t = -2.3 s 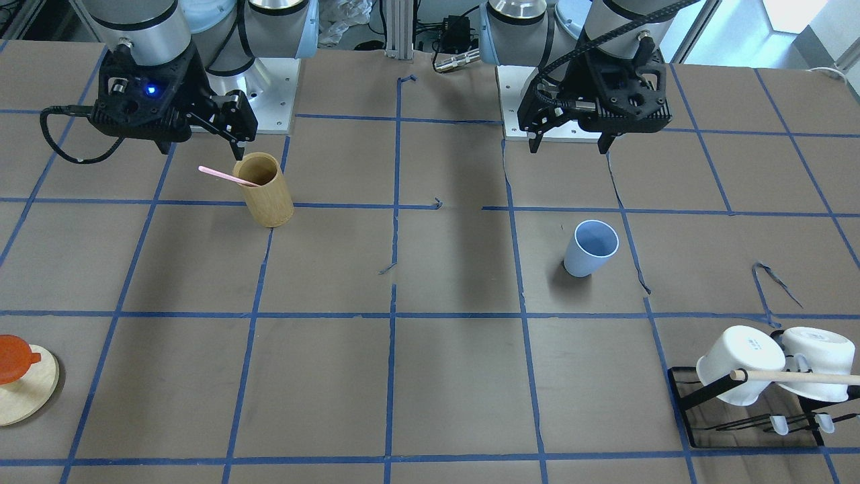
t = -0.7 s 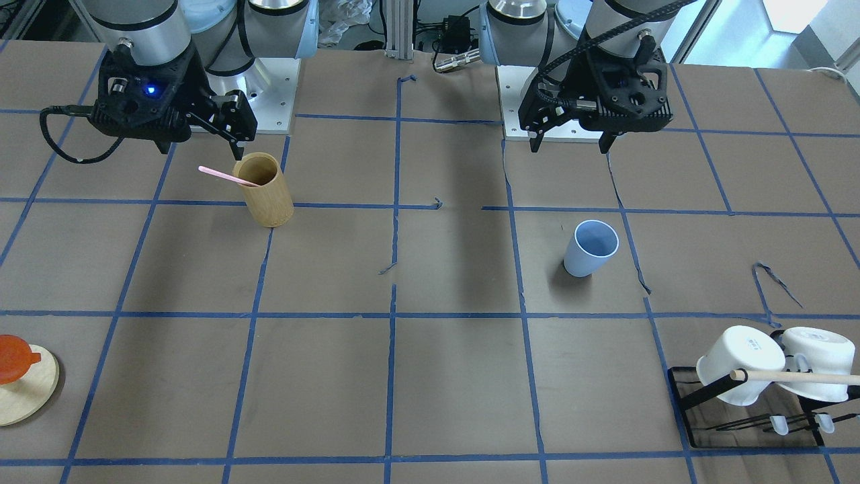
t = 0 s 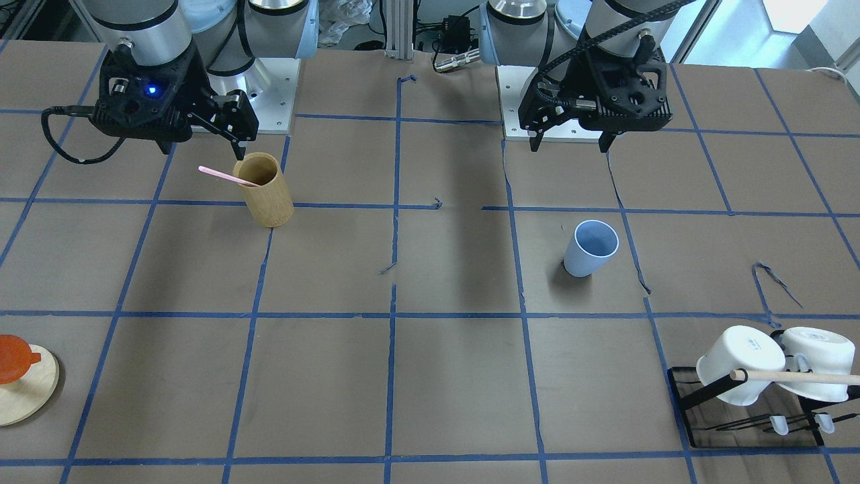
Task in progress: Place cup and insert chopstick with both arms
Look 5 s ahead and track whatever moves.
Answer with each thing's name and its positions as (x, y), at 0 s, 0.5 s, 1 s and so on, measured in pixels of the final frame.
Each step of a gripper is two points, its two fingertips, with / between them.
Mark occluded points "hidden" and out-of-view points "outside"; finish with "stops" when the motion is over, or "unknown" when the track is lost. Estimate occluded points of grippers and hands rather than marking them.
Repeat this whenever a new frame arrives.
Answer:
light blue cup: (590, 249) (590, 249) (590, 249) (590, 249) (590, 249) (590, 249) (590, 249) (591, 250) (577, 251) (502, 255) (465, 252)
robot's left gripper: (598, 148)/(536, 148) (610, 154)/(547, 152) (634, 169)/(572, 165) (650, 214)/(595, 211) (638, 234)/(590, 233) (619, 235)/(576, 240) (600, 238)/(568, 243) (583, 242)/(581, 242) (575, 245)/(573, 245) (493, 248)/(491, 248) (421, 256)/(419, 257)
robot's right gripper: (239, 156)/(171, 150) (239, 156)/(172, 151) (240, 155)/(172, 150) (239, 156)/(172, 150) (239, 156)/(171, 151) (239, 156)/(171, 151) (240, 157)/(173, 152) (240, 159)/(174, 153) (249, 166)/(190, 155) (247, 174)/(193, 159) (234, 182)/(191, 166)

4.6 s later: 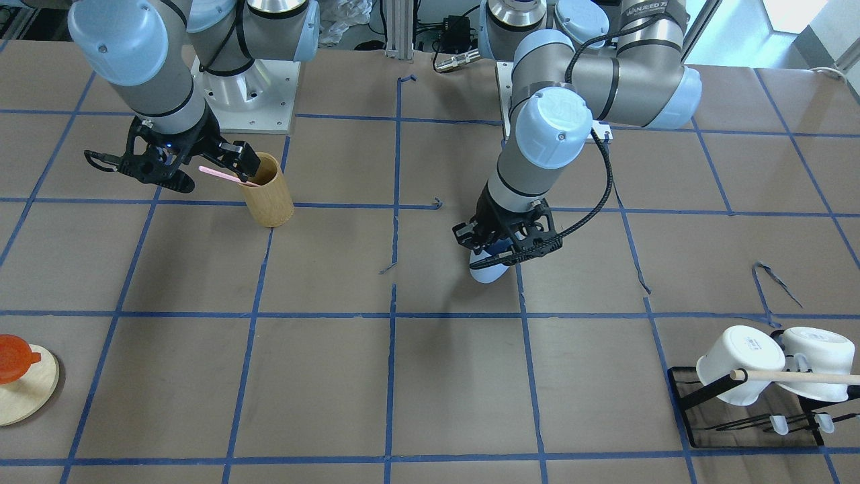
light blue cup: (490, 255) (461, 252) (431, 248) (402, 245) stops
pink chopstick: (232, 177) (232, 177) (231, 177) (230, 177) (222, 175) (249, 176) (278, 177) (306, 179) (339, 190) (371, 201) (385, 214)
tan wooden cup: (265, 190) (263, 189) (262, 188) (260, 187) (253, 184) stops
robot's left gripper: (479, 249)/(477, 250) (413, 256)/(411, 257) (387, 245)/(385, 246) (386, 243)/(381, 245) (412, 247)/(373, 257) (479, 225)/(421, 230) (572, 167)/(510, 162) (617, 147)/(554, 143) stops
robot's right gripper: (244, 176)/(191, 160) (234, 182)/(192, 167) (229, 180)/(203, 171) (221, 177)/(214, 174) (220, 176)/(216, 174) (215, 165)/(210, 164) (206, 147)/(201, 146) (275, 159)/(270, 158) (341, 171)/(336, 170) (373, 188)/(367, 186) (381, 191)/(376, 189)

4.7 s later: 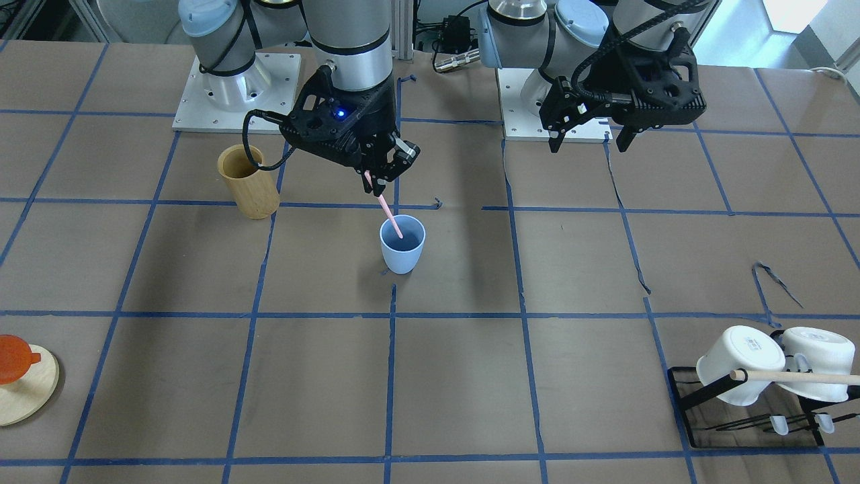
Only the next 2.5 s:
pink chopstick: (384, 206) (385, 220) (386, 234) (387, 243) stops
robot's right gripper: (377, 191)/(372, 189) (381, 191)/(376, 189) (395, 197)/(359, 183) (381, 208)/(324, 187) (331, 210)/(272, 189) (242, 177)/(174, 164)

